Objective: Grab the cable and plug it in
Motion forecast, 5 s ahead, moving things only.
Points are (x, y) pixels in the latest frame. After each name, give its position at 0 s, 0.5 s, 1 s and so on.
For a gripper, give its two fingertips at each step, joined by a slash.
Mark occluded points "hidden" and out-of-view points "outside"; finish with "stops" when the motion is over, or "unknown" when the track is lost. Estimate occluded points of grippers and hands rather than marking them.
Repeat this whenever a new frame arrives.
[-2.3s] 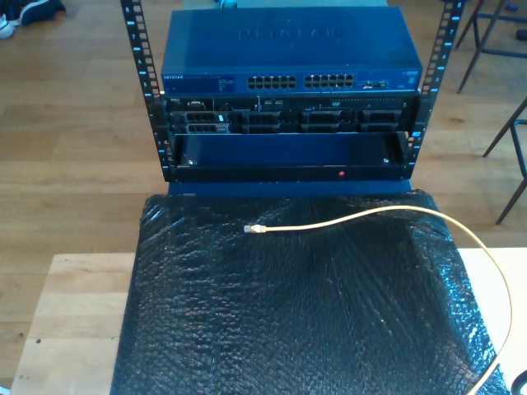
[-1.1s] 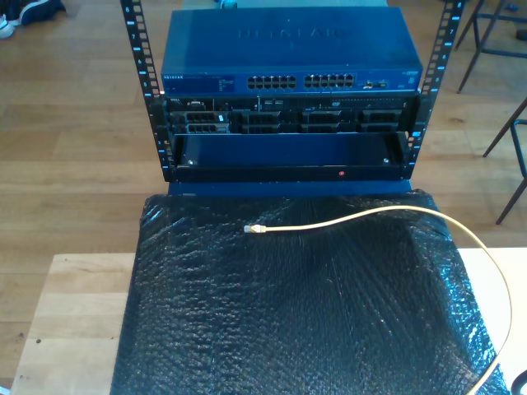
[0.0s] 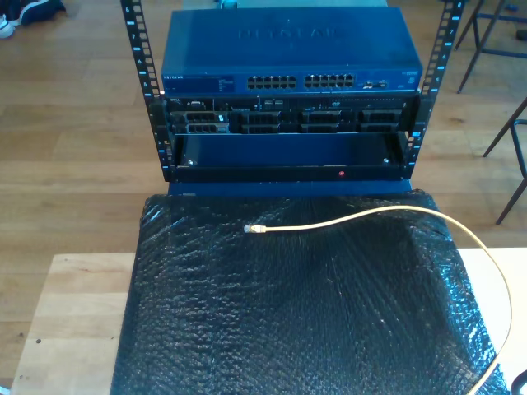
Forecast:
robot's left gripper: outside outside outside outside outside (18, 343)/outside (70, 325)/(35, 382) (107, 292)/(79, 346) (127, 266)/(112, 314) (129, 251)/(121, 296) (130, 247)/(123, 292)
robot's right gripper: outside outside outside outside outside outside outside (511, 209)/(499, 166) (464, 184)/(456, 142) (409, 183)/(403, 142) (388, 182)/(384, 141)

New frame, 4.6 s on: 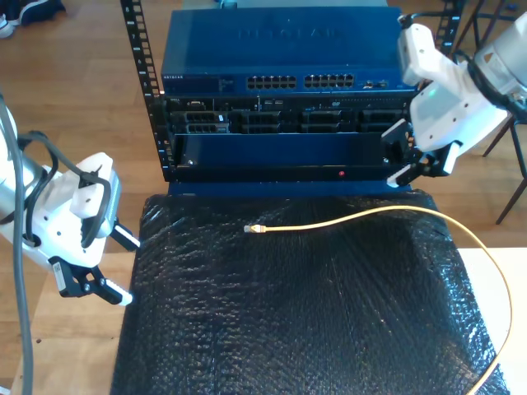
robot's right gripper: (401, 183)/(396, 142) (383, 182)/(379, 142) (352, 188)/(348, 147) (308, 200)/(304, 161) (280, 219)/(275, 181) (268, 233)/(264, 196) (268, 244)/(267, 206) (267, 244)/(268, 206) (273, 238)/(273, 202) (273, 242)/(272, 210) (271, 240)/(271, 212)

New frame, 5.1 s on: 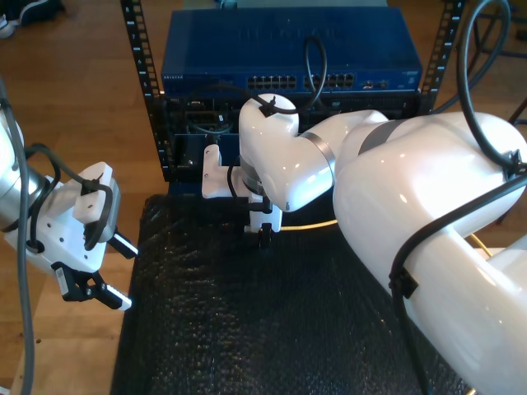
yellow ethernet cable: (438, 215) (438, 215) (438, 215) (438, 215) (439, 215) (440, 216) (446, 224) (451, 236) (444, 242) (436, 246) (428, 245)
robot's left gripper: (130, 256)/(124, 300) (130, 257)/(124, 300) (130, 257)/(124, 300) (130, 257)/(124, 300) (130, 257)/(124, 300) (130, 257)/(124, 301) (135, 260)/(128, 304) (163, 237)/(157, 280) (229, 200)/(223, 243) (284, 195)/(277, 238) (294, 187)/(288, 230)
robot's right gripper: (271, 240)/(271, 213) (270, 238)/(270, 220) (270, 235)/(270, 221) (270, 232)/(270, 221) (269, 231)/(268, 225) (272, 222)/(272, 216) (291, 221)/(291, 215) (324, 220)/(324, 213) (354, 223)/(355, 216) (353, 223)/(353, 215) (341, 216)/(341, 209)

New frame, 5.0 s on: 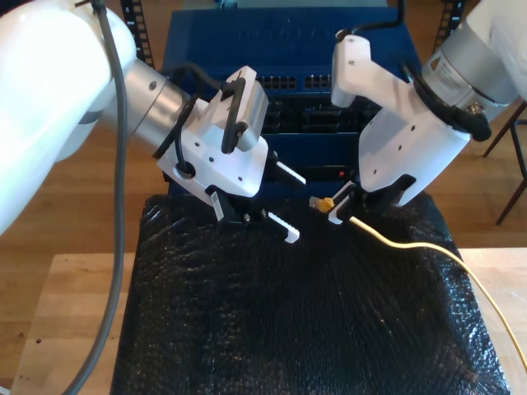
robot's left gripper: (294, 187)/(288, 230) (303, 184)/(297, 226) (304, 190)/(299, 224) (306, 187)/(303, 213) (297, 191)/(295, 212) (302, 184)/(300, 204) (302, 191)/(301, 207) (303, 193)/(302, 206) (304, 198)/(303, 204) (304, 198)/(303, 204) (304, 188)/(304, 193)
robot's right gripper: (341, 216)/(341, 209) (335, 211)/(335, 204) (332, 208)/(332, 201) (332, 211)/(333, 203) (331, 211)/(332, 204) (330, 210)/(330, 203) (330, 210)/(330, 203) (330, 211)/(330, 203) (330, 210)/(330, 203) (334, 215)/(335, 193) (347, 213)/(343, 160)

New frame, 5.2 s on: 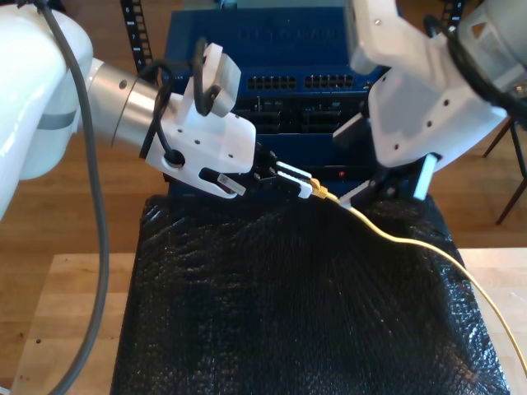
yellow ethernet cable: (420, 243) (415, 233) (412, 231) (411, 237) (410, 244) (413, 237) (413, 232) (411, 231) (409, 231) stops
robot's left gripper: (299, 182)/(299, 187) (293, 163)/(294, 166) (287, 149)/(286, 151) (287, 150)/(286, 152) (287, 163)/(285, 164) (288, 157)/(285, 158) (286, 152)/(282, 152) (284, 147)/(279, 148) (281, 152)/(276, 152) (280, 152)/(275, 152) (278, 149)/(273, 148)
robot's right gripper: (351, 201)/(346, 142) (366, 177)/(354, 104) (379, 166)/(368, 81) (376, 176)/(358, 90) (377, 176)/(362, 89) (362, 178)/(354, 89) (332, 181)/(324, 92) (320, 192)/(313, 108) (322, 171)/(320, 103) (311, 172)/(308, 117) (310, 167)/(308, 122)

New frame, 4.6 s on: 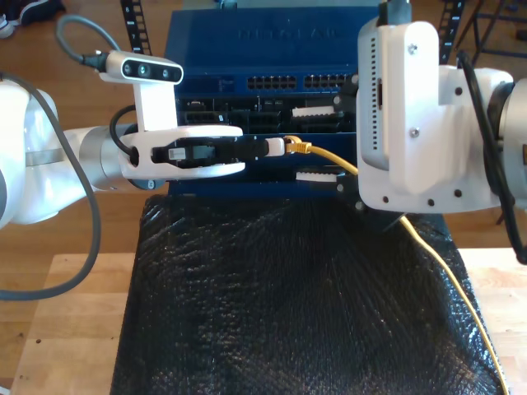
robot's right gripper: (310, 172)/(307, 118) (310, 166)/(308, 123) (305, 168)/(303, 127) (303, 169)/(301, 131) (303, 162)/(302, 130) (302, 160)/(301, 129) (302, 158)/(300, 130) (302, 153)/(301, 127) (301, 151)/(300, 130) stops

